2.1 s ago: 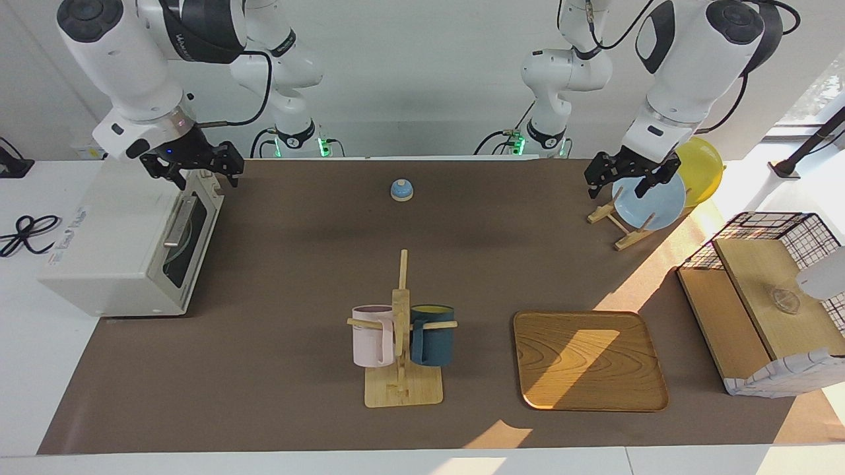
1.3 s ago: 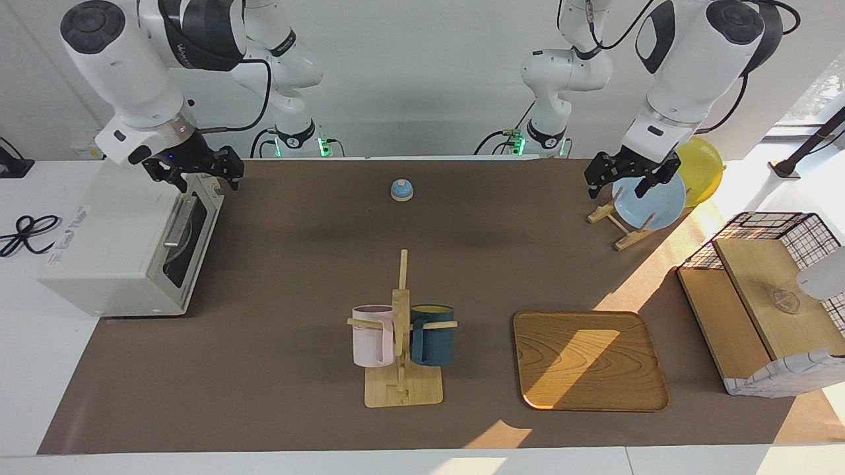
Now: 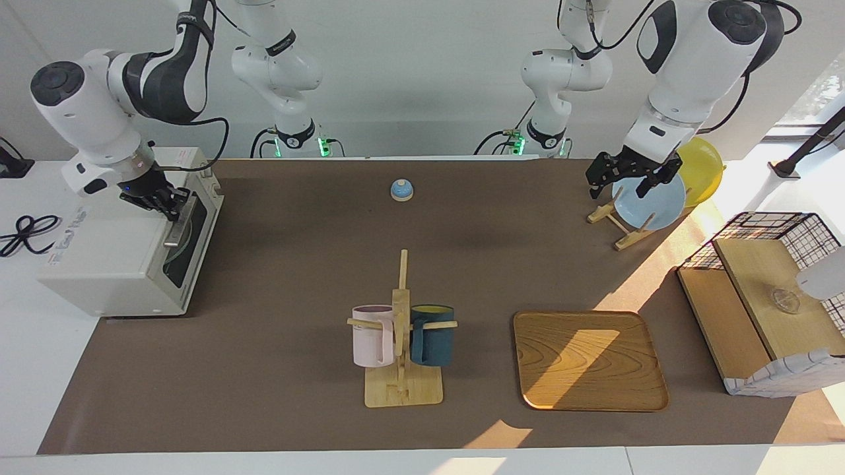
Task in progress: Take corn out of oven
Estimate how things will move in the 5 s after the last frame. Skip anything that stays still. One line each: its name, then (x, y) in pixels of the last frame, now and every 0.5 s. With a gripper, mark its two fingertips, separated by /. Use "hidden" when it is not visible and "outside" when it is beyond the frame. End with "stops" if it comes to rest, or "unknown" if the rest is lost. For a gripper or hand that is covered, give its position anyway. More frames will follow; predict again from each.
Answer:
white toaster oven door: (191, 243) (191, 243) (207, 244) (222, 252) (231, 260) stops
light green plate: hidden hidden (174, 242) (180, 243) (186, 244) (188, 244) (188, 244) (186, 245) (223, 251) (288, 253) (379, 257)
yellow corn cob: hidden hidden hidden (170, 239) (182, 239) (185, 240) (184, 241) (180, 242) (215, 250) (280, 251) (371, 253)
robot's right gripper: (175, 218)/(176, 218) (181, 221)/(181, 221) (230, 234)/(231, 234) (266, 258)/(266, 258) (269, 262)/(269, 262) (259, 254)/(265, 254) (223, 236)/(242, 238) (219, 243)/(226, 243) (285, 239)/(286, 239) (400, 239)/(401, 239) (432, 257)/(436, 258)

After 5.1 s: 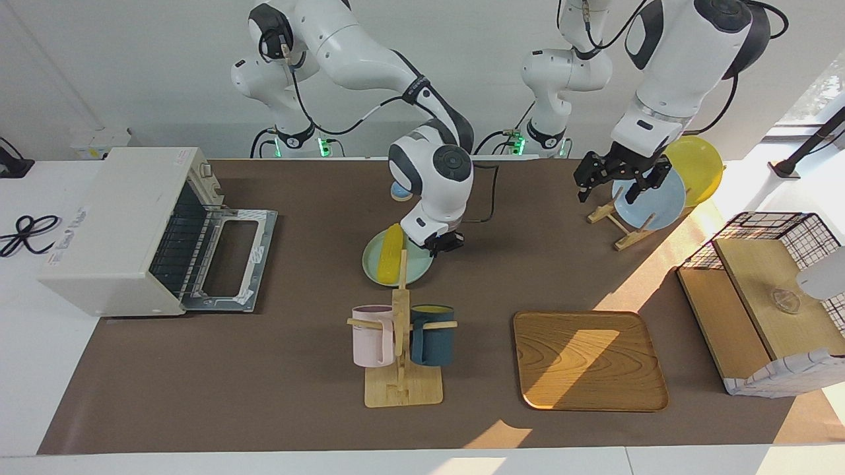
white toaster oven door: (231, 260) (231, 260) (231, 260) (231, 260) (231, 260) (230, 259) (217, 252) (195, 243) stops
yellow corn cob: (391, 253) (396, 258) (397, 259) (398, 259) (400, 260) (400, 260) (400, 260) (401, 261) (423, 266) (488, 278) (572, 321)
robot's left gripper: (584, 199)/(628, 200) (565, 199)/(609, 202) (497, 214)/(539, 216) (398, 243)/(435, 243) (379, 261)/(414, 260) (381, 265)/(416, 264) (382, 265)/(416, 264) (383, 265)/(414, 264) (394, 271)/(415, 269) (491, 284)/(515, 282) (571, 336)/(594, 333)
robot's right gripper: (432, 259)/(437, 260) (389, 258)/(397, 258) (309, 259)/(309, 260) (280, 266)/(280, 266) (274, 266)/(275, 267) (267, 267)/(267, 267) (240, 245)/(241, 245) (192, 221)/(193, 221) (215, 200)/(215, 200) (202, 196)/(236, 194) (194, 195)/(240, 193)

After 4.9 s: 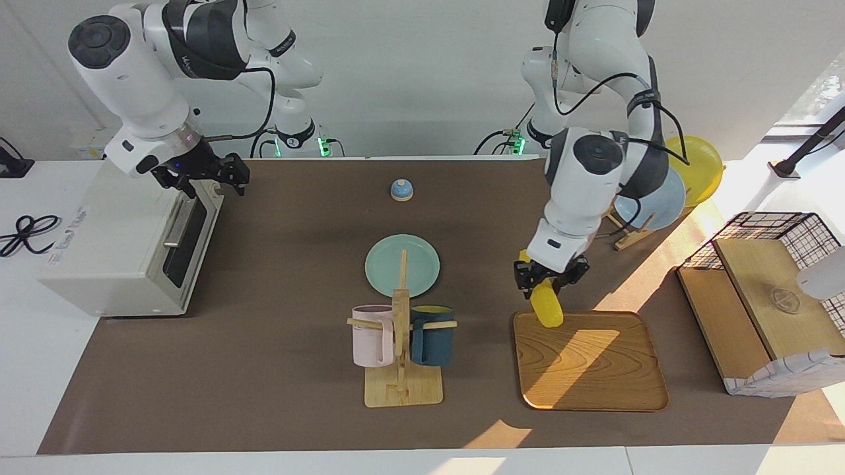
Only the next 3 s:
yellow corn cob: (541, 289) (582, 344) (581, 363) stops
robot's left gripper: (562, 319)/(586, 317) (581, 371)/(604, 370) (572, 370)/(598, 370) (576, 354)/(617, 353) (606, 282)/(652, 281) (623, 201)/(670, 198) (614, 187)/(656, 184)

